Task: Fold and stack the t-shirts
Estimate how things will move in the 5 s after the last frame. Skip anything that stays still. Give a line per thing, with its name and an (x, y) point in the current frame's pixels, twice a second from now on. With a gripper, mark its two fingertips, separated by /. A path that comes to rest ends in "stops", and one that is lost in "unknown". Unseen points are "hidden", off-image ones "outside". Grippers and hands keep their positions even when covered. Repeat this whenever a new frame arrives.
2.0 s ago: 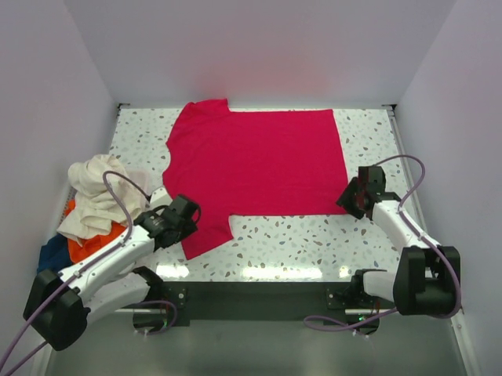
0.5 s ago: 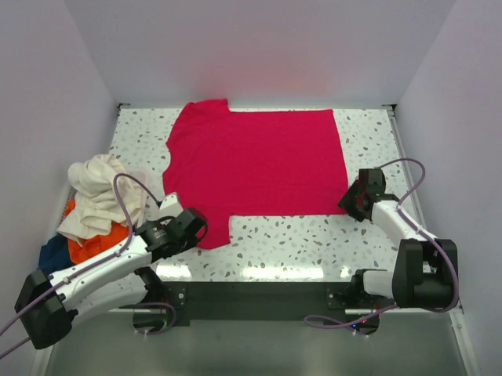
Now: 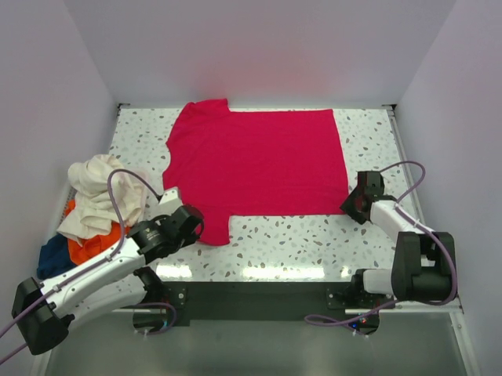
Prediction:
red t-shirt: (250, 166) (250, 165) (252, 161) (253, 156) (254, 152) (254, 149) stops
robot's left gripper: (193, 233)/(193, 233) (192, 228)/(192, 228) (189, 202)/(189, 202) (187, 173)/(187, 173) (192, 143)/(192, 143) (191, 135)/(191, 135) (188, 135)/(188, 135) (189, 135)/(189, 135) (192, 131)/(192, 131) (187, 128)/(195, 124) (178, 157)/(188, 149)
robot's right gripper: (344, 210)/(352, 216) (347, 210)/(347, 210) (350, 193)/(350, 193) (345, 173)/(345, 173) (342, 169)/(342, 169) (348, 163)/(348, 163) (346, 159)/(346, 159) (345, 157)/(345, 157) (346, 157)/(346, 157) (343, 152)/(348, 158) (339, 159)/(346, 166)

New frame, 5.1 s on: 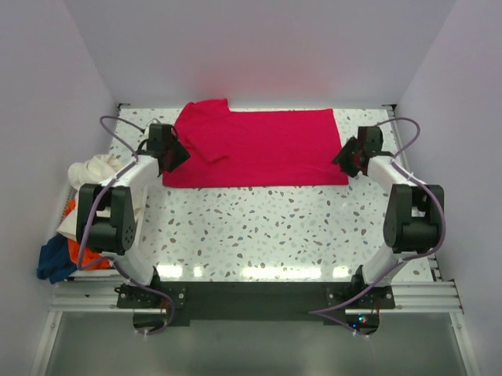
red t-shirt: (254, 148) (254, 148) (254, 151) (254, 160) (255, 170) stops
cream t-shirt: (100, 197) (100, 197) (99, 200) (94, 207) stops
orange t-shirt: (95, 244) (95, 244) (94, 247) (92, 257) stops
dark blue t-shirt: (56, 259) (56, 259) (55, 263) (50, 272) stops
white laundry basket: (101, 224) (101, 224) (99, 227) (95, 236) stops
robot's left gripper: (179, 163)/(188, 156) (178, 180)/(183, 174) (172, 183)/(177, 178) (170, 197)/(175, 192) (171, 205)/(177, 200) (187, 185)/(195, 180) (202, 180)/(209, 175) (208, 175)/(213, 172) (210, 170)/(213, 168) (217, 163)/(217, 163) (222, 161)/(222, 161)
robot's right gripper: (333, 162)/(340, 168) (329, 174)/(336, 179) (333, 176)/(340, 182) (338, 192)/(345, 198) (342, 206)/(349, 213) (321, 185)/(329, 189) (282, 175)/(290, 176) stops

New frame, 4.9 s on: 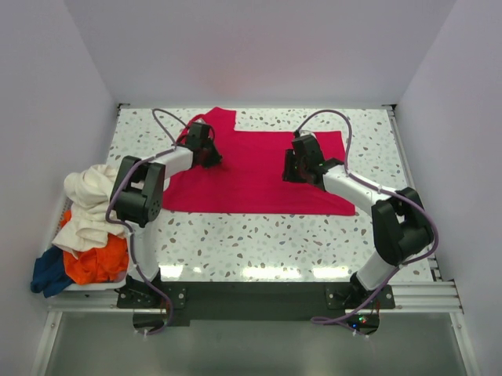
red t-shirt: (256, 170) (256, 168) (256, 168) (256, 168) (255, 173) (253, 183) (252, 188) stops
robot's left gripper: (222, 161)/(222, 161) (225, 157)/(225, 157) (213, 161)/(224, 154) (200, 179)/(212, 171) (193, 189)/(205, 180) (189, 203)/(201, 194) (183, 190)/(198, 179) (182, 128)/(196, 122) (184, 127)/(194, 125) (188, 133)/(195, 132) (190, 129)/(194, 128)
robot's right gripper: (283, 175)/(291, 176) (284, 177)/(291, 178) (283, 177)/(295, 178) (286, 181)/(301, 181) (291, 196)/(307, 198) (295, 212)/(310, 215) (295, 201)/(311, 205) (300, 151)/(313, 156) (301, 141)/(313, 147) stops

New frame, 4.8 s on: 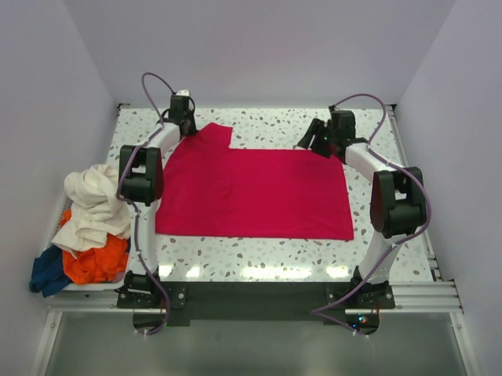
robot's left gripper: (190, 130)/(193, 130) (192, 130)/(196, 129) (193, 131)/(194, 131) (189, 125)/(189, 125) (181, 129)/(192, 126) (186, 119)/(200, 115) (193, 123)/(200, 121) (198, 122)/(198, 122) (199, 118)/(199, 118) (199, 107)/(199, 107) (200, 107)/(200, 107)
robot's right gripper: (299, 144)/(311, 149) (299, 144)/(311, 149) (299, 145)/(311, 150) (300, 144)/(313, 150) (301, 144)/(314, 150) (302, 145)/(314, 151) (304, 144)/(316, 150) (312, 143)/(324, 150) (332, 146)/(345, 153) (336, 150)/(346, 156) (337, 148)/(343, 152)

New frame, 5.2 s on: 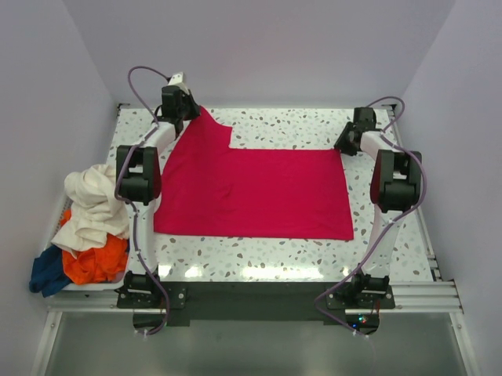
red t-shirt: (250, 189) (250, 187) (249, 179) (249, 173) (249, 175) (249, 179) (249, 184) (249, 187) stops
robot's left gripper: (200, 107)/(200, 107) (199, 107)/(199, 107) (198, 90)/(198, 90) (199, 96)/(199, 96) (190, 103)/(190, 103) (182, 120)/(182, 120) (170, 128)/(170, 128) (165, 141)/(165, 141) (162, 154)/(162, 154) (161, 164)/(161, 164) (163, 174)/(164, 173)
robot's right gripper: (336, 147)/(342, 150) (338, 149)/(338, 149) (338, 141)/(338, 141) (338, 141)/(338, 141) (342, 145)/(342, 145) (344, 154)/(344, 154) (348, 162)/(348, 162) (349, 168)/(349, 168) (349, 176)/(349, 176) (348, 185)/(348, 185) (345, 179)/(352, 184)

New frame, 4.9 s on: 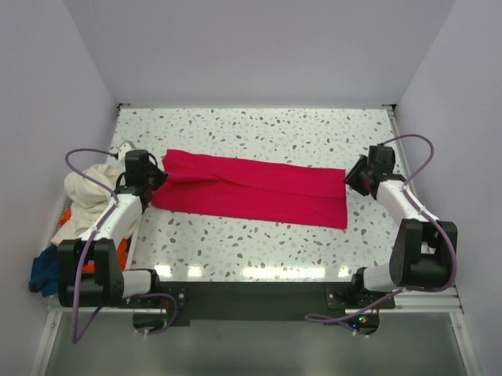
robot's left gripper: (163, 174)/(164, 174) (164, 179)/(166, 176) (163, 187)/(170, 179) (189, 183)/(195, 179) (192, 175)/(198, 170) (204, 154)/(214, 149) (225, 139)/(240, 134) (230, 130)/(245, 126) (215, 153)/(219, 150) (216, 158)/(219, 156) (221, 136)/(230, 134)
robot's right gripper: (345, 180)/(352, 185) (324, 176)/(331, 180) (308, 171)/(315, 174) (312, 176)/(320, 178) (313, 188)/(321, 191) (289, 215)/(296, 217) (260, 219)/(269, 220) (275, 223)/(288, 223) (282, 232)/(295, 231) (282, 236)/(294, 235) (264, 236)/(276, 235)

